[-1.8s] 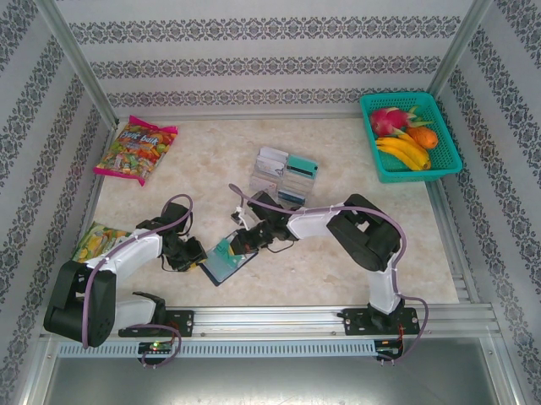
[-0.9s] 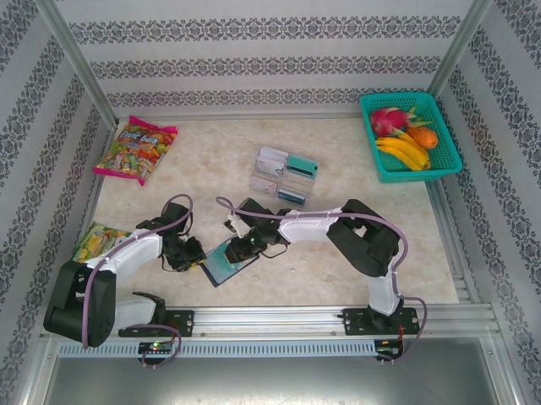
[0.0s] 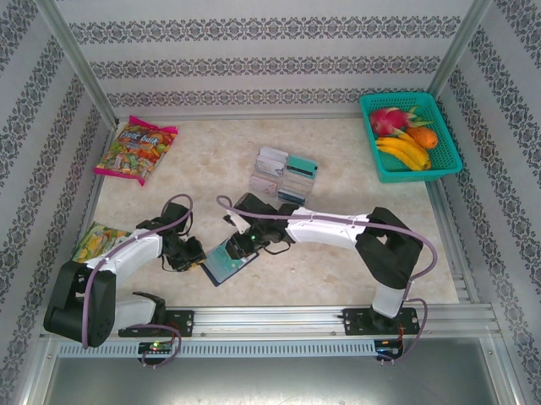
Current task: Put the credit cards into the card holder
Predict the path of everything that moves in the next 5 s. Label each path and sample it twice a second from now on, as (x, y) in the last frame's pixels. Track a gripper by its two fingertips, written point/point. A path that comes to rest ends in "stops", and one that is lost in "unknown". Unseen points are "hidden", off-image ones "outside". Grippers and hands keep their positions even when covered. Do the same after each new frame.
robot's right gripper: (231, 254)/(238, 250) (229, 259)/(235, 256) (232, 257)/(239, 254) (230, 257)/(237, 254) (224, 263)/(230, 259) (231, 243)/(239, 238) (249, 242)/(264, 238) (240, 245)/(254, 238) (245, 242)/(259, 234) (249, 236)/(256, 232) (251, 232)/(253, 230)

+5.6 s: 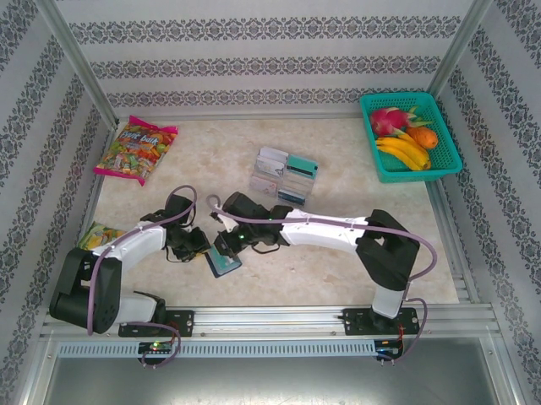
navy blue card holder: (227, 256) (229, 254) (232, 253) (235, 251) (238, 248) (236, 247) (228, 248) (227, 247) (233, 243) (244, 238) (250, 235)
robot's left gripper: (203, 252)/(207, 250) (195, 230)/(200, 227) (194, 221)/(198, 217) (195, 240)/(200, 236) (198, 239)/(203, 235) (202, 244)/(206, 242) (213, 258)/(214, 258) (213, 258)/(214, 258) (202, 241)/(203, 240) (203, 249)/(204, 249) (204, 249)/(204, 248)
robot's right gripper: (218, 248)/(220, 247) (210, 259)/(212, 258) (213, 262)/(215, 261) (211, 260)/(219, 256) (213, 246)/(222, 242) (246, 242)/(256, 240) (229, 249)/(242, 246) (226, 249)/(241, 245) (227, 244)/(233, 243) (234, 239)/(235, 239) (274, 226)/(275, 225)

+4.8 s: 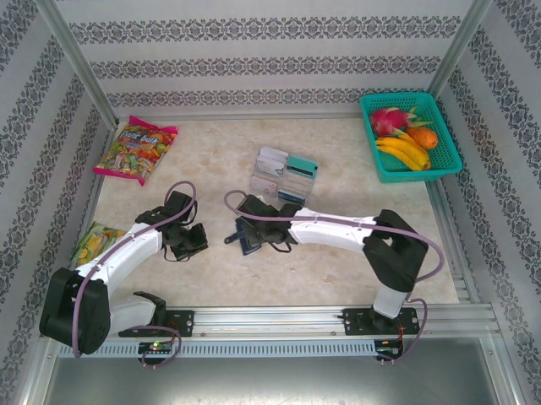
navy blue card holder: (250, 235) hidden hidden (254, 248) (255, 248) (255, 248) (255, 250) stops
robot's left gripper: (203, 249)/(204, 248) (205, 248)/(206, 247) (205, 247)/(205, 247) (205, 247)/(206, 246) (220, 240)/(221, 239) (245, 239)/(246, 239) (245, 242)/(246, 242) stops
robot's right gripper: (254, 232)/(255, 231) (292, 220)/(292, 220) (264, 239)/(264, 238) (249, 251)/(262, 240) (267, 226)/(280, 221) (261, 235)/(269, 231) (263, 234)/(266, 232) (258, 242)/(260, 241) (256, 247)/(259, 246) (256, 241)/(262, 238) (263, 242)/(267, 240)

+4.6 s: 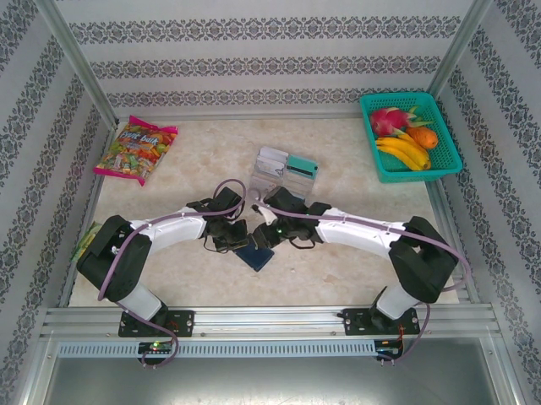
robot's left gripper: (244, 244)/(244, 244) (244, 244)/(244, 244) (244, 244)/(244, 244) (244, 244)/(244, 244) (244, 244)/(244, 244) (244, 245)/(244, 244) (244, 244)/(244, 244) (242, 237)/(243, 236) (223, 187)/(230, 184) (173, 189)/(184, 183) (141, 199)/(167, 181)
robot's right gripper: (257, 238)/(263, 235) (262, 243)/(266, 241) (258, 244)/(262, 242) (257, 246)/(260, 244) (256, 247)/(260, 245) (255, 248)/(259, 246) (255, 248)/(259, 246) (255, 241)/(260, 239) (268, 195)/(278, 191) (338, 177)/(357, 179) (350, 178)/(380, 182)

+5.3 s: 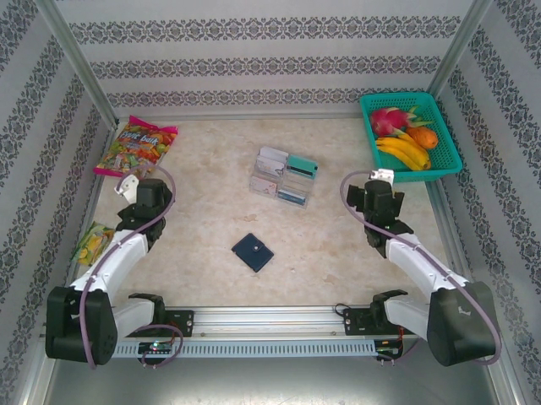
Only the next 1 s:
robot's left gripper: (132, 208)/(157, 190) (130, 205)/(158, 191) (147, 195)/(177, 189)

